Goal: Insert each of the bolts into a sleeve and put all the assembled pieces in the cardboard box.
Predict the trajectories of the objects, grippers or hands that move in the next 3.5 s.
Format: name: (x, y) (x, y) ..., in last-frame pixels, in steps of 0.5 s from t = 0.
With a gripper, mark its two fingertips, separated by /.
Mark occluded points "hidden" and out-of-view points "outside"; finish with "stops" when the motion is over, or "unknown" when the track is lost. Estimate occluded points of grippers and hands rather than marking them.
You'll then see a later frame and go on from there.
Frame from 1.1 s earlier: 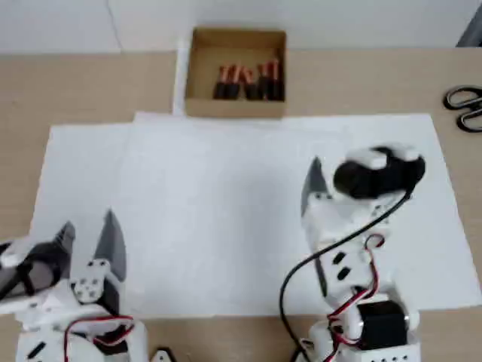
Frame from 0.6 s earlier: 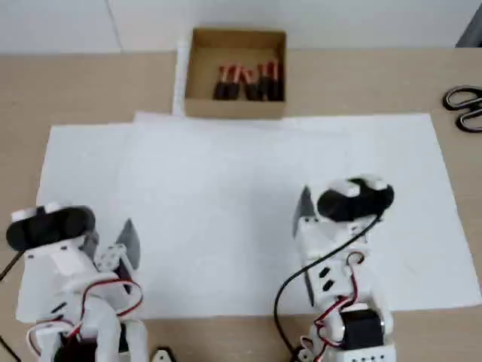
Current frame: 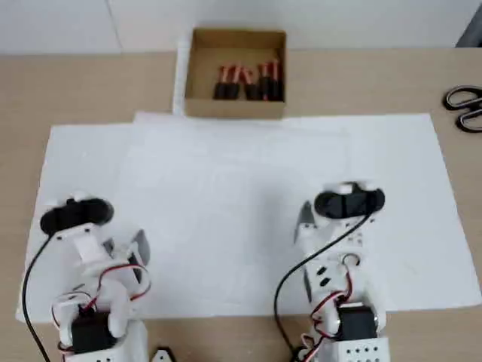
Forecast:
right gripper: (307, 201)/(349, 207) (307, 212)/(349, 218) (307, 219)/(349, 225) stops

